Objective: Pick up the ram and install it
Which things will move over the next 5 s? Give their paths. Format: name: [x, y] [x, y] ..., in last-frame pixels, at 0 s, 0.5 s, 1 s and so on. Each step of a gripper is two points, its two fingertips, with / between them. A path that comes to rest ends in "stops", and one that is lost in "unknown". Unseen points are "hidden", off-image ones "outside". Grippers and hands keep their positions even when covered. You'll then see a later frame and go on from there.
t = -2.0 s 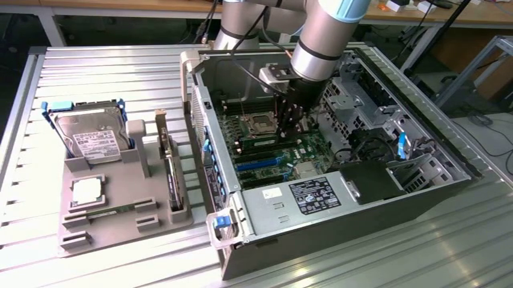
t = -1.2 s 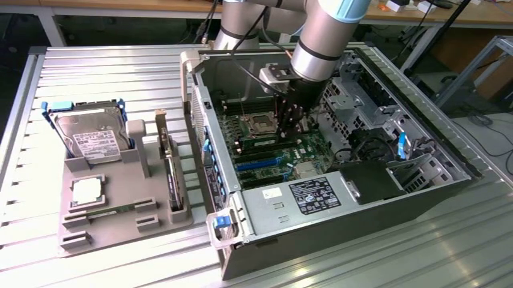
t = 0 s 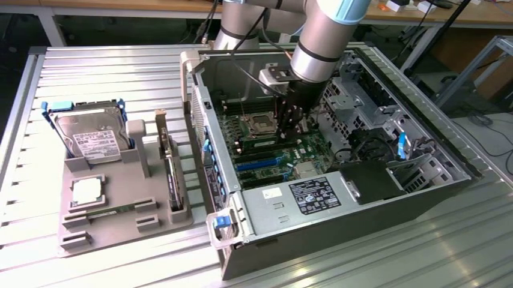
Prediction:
gripper: [278, 139]/[279, 140] [278, 140]/[278, 142] [277, 140]/[278, 142] [276, 138]/[279, 144] [281, 126]/[284, 132] [286, 111]/[290, 117] [286, 110]/[290, 116] [288, 113]/[288, 113] [288, 114]/[288, 114] [301, 118]/[301, 118] [300, 126]/[301, 126]

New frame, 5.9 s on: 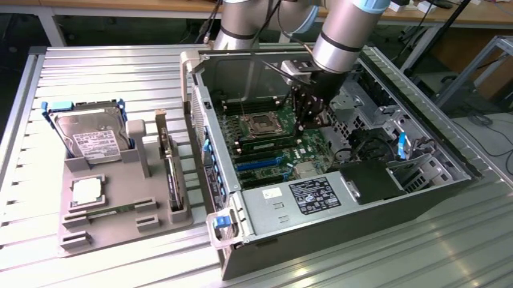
gripper: [296, 133]/[296, 133] [295, 137]/[295, 138] [296, 133]/[296, 133] [290, 136]/[290, 137] [286, 139]/[286, 139] [264, 141]/[264, 141] [249, 140]/[249, 140] [248, 144]/[248, 144] stops

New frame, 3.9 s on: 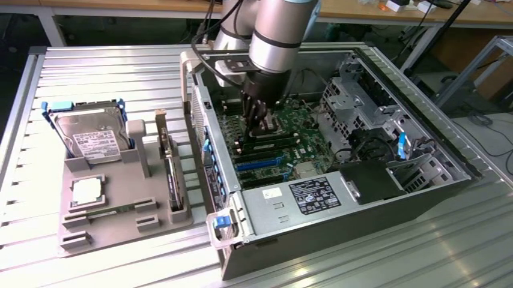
gripper: [248, 141]/[248, 141] [247, 143]/[247, 143] [247, 144]/[247, 145] [247, 144]/[247, 144] [260, 133]/[260, 134] [276, 131]/[276, 131] [285, 128]/[285, 128] [300, 118]/[300, 118] [308, 104]/[308, 104] stops

